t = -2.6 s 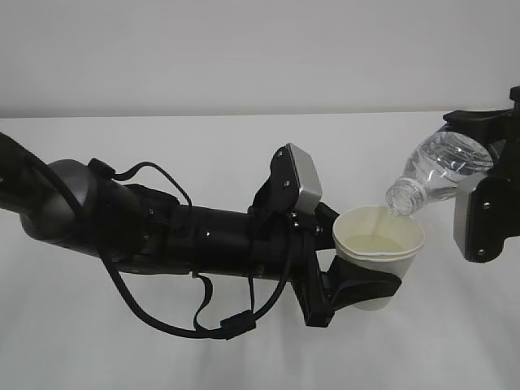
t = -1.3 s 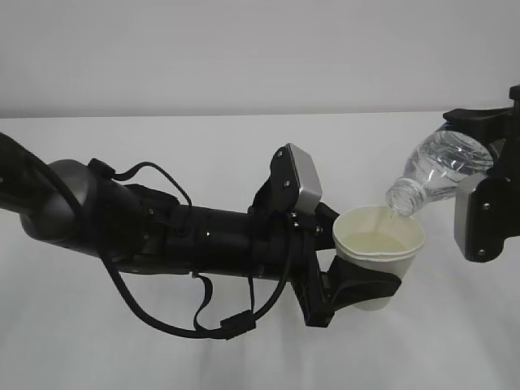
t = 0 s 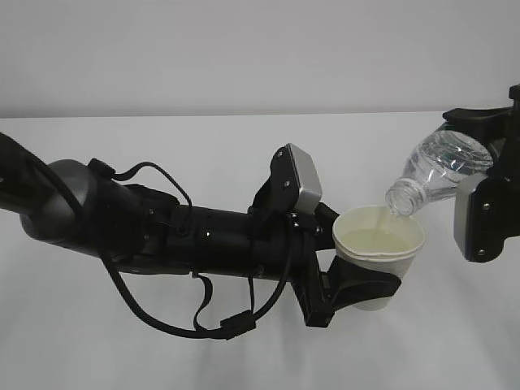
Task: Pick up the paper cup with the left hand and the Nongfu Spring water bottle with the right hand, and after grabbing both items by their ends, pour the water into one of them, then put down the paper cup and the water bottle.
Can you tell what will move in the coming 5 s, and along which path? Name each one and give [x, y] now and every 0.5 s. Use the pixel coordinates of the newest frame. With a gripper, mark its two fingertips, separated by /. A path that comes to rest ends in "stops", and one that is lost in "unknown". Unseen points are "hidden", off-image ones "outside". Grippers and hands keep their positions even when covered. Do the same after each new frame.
white paper cup: [377, 255] [377, 255] [376, 256] [376, 256] [376, 255] [376, 254] [374, 246] [370, 235] [366, 236] stops
clear water bottle with green label: [451, 159] [451, 159] [451, 159] [451, 159] [452, 156] [453, 153] [456, 144] [461, 129] [475, 106] [497, 117] [501, 128]
robot's left gripper: [378, 245]/[396, 282] [377, 245]/[396, 282] [377, 246]/[396, 282] [377, 246]/[395, 282] [377, 246]/[395, 282] [377, 246]/[395, 282] [375, 238]/[394, 273] [369, 226]/[392, 256] [363, 227]/[386, 257] stops
robot's right gripper: [450, 151]/[451, 116] [450, 151]/[451, 116] [450, 151]/[451, 115] [450, 151]/[451, 115] [450, 151]/[451, 115] [448, 152]/[453, 115] [443, 152]/[458, 114] [439, 151]/[462, 115] [435, 122]/[469, 94] [468, 117]/[507, 106] [482, 115]/outside

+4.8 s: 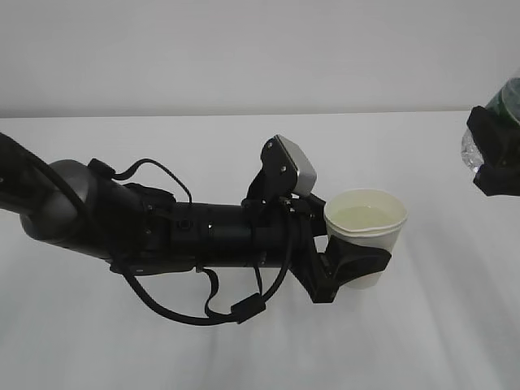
clear water bottle with green label: [504, 120] [497, 137] [490, 155] [481, 165] [467, 167] [453, 169] [443, 171] [441, 171] [438, 172] [435, 173] [430, 176]
robot's right gripper: [476, 117]/[515, 109] [486, 116]/outside [461, 168]/[497, 163] [448, 173]/[482, 168] [435, 183]/[467, 178] [421, 185]/[451, 181] [410, 183]/[439, 180] [408, 185]/[435, 183] [404, 185]/[438, 183] [402, 184]/[440, 182] [401, 197]/[440, 193]

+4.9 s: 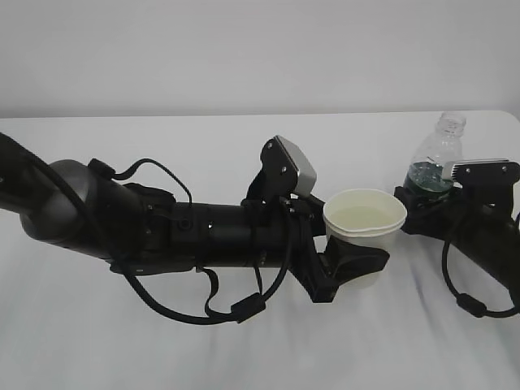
white paper cup: [364, 236] [361, 230] [359, 223] [358, 217] [350, 198] [325, 189] [299, 180] [256, 193] [211, 197] [169, 189] [141, 181]
robot's left gripper: [361, 228]/[384, 257] [360, 226]/[384, 254] [356, 215]/[381, 240] [358, 210]/[384, 234] [348, 191]/[376, 210] [345, 186]/[373, 203] [297, 176]/[323, 188] [249, 187]/[273, 197] [212, 193]/[239, 204] [157, 188]/[189, 192] [126, 186]/[159, 186]
robot's right gripper: [400, 197]/[439, 193] [410, 205]/[451, 201] [430, 200]/[475, 195] [452, 225]/[501, 219] [469, 230]/[518, 223] stops

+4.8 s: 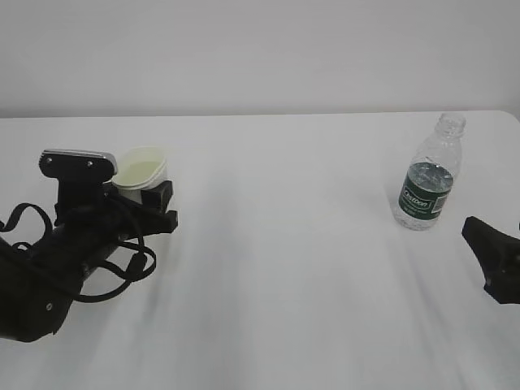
white paper cup: [145, 184] [134, 175] [147, 176] [159, 181] [168, 183] [172, 182] [170, 187] [169, 190] stops
robot's left gripper: [134, 185]/[167, 187] [125, 175]/[158, 175] [139, 175]/[170, 180] [154, 183]/[183, 189] [163, 181]/[191, 187] [165, 180]/[192, 186] [163, 186]/[190, 192] [161, 188]/[189, 193] [157, 187]/[195, 195] [158, 188]/[196, 197] [147, 198]/[185, 206]
robot's right gripper: [470, 229]/outside [470, 229]/outside [467, 230]/[517, 222] [465, 230]/[515, 222] [465, 230]/[515, 222] [465, 230]/[515, 222] [465, 230]/[515, 222] [465, 230]/[515, 222] [465, 230]/[515, 222] [465, 231]/[515, 222] [460, 233]/[509, 223]

